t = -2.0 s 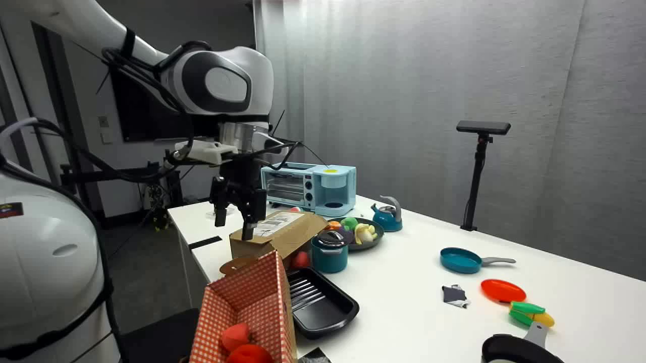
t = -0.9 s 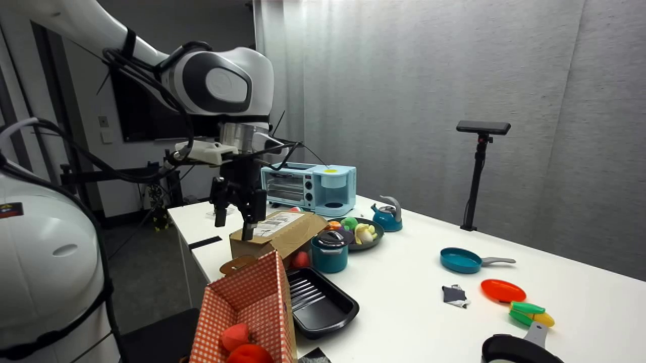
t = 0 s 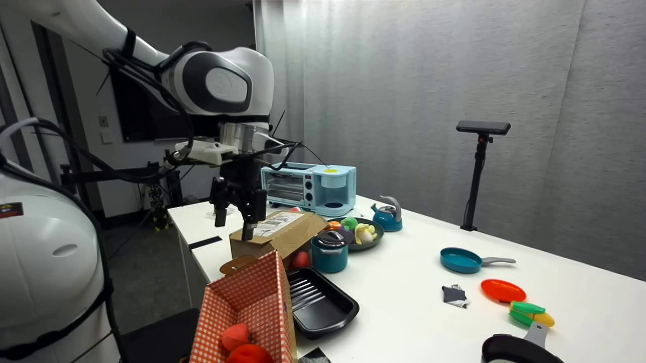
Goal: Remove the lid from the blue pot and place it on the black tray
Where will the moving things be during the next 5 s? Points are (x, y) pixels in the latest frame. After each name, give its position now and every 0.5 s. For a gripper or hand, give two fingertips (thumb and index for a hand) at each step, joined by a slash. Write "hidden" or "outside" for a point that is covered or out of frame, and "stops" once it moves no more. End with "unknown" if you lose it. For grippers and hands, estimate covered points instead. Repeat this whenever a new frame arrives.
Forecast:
gripper: (247, 238)/(222, 226) (247, 240)/(222, 228) (251, 240)/(225, 230) (267, 230)/(240, 223) (289, 224)/(261, 219) (308, 223)/(280, 220) (325, 217)/(297, 217) (333, 221)/(303, 222) (339, 226)/(308, 229) stops

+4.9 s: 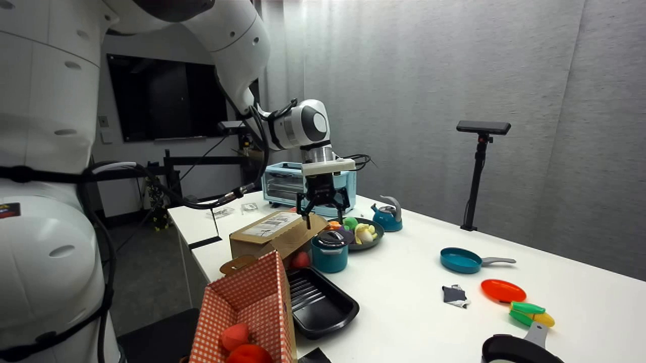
human hand: outside outside outside (88, 190)/(93, 198) outside outside outside (96, 190)/(107, 206) (100, 195)/(112, 212) (96, 194)/(105, 208) (90, 192)/(95, 203)

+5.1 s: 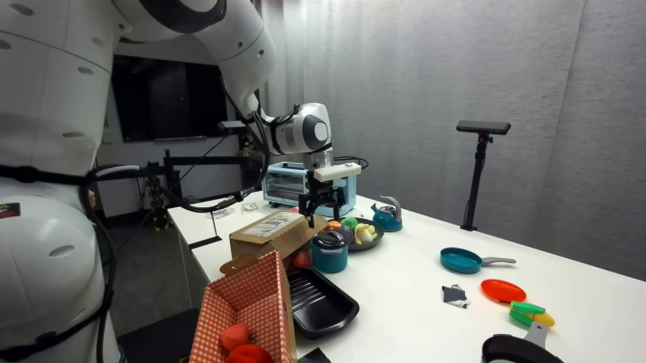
human hand: (89, 192)/(94, 203) (96, 198)/(105, 213) (104, 204)/(116, 224) outside outside outside outside outside (96, 231)/(102, 242) outside outside
gripper: (337, 220)/(313, 227) (336, 221)/(313, 228) (334, 223)/(311, 229) (334, 224)/(310, 230) (331, 227)/(305, 230) (324, 228)/(297, 229) (298, 229)/(272, 223) (312, 230)/(284, 226) (326, 228)/(297, 228) (341, 232)/(313, 235) (351, 245)/(324, 248)

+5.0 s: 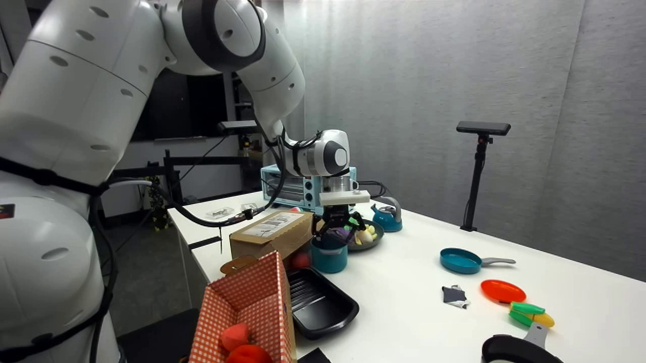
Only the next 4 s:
round glass pot lid: (329, 239) (332, 234) (332, 222) (336, 214) (330, 227) (322, 296) (315, 302) stops
gripper: (351, 245)/(324, 248) (349, 243)/(328, 245) (339, 230)/(333, 231) (338, 217)/(338, 217) (328, 230)/(328, 230) (315, 254)/(303, 256) (312, 256)/(281, 259) (300, 247)/(266, 249) (300, 247)/(266, 249)

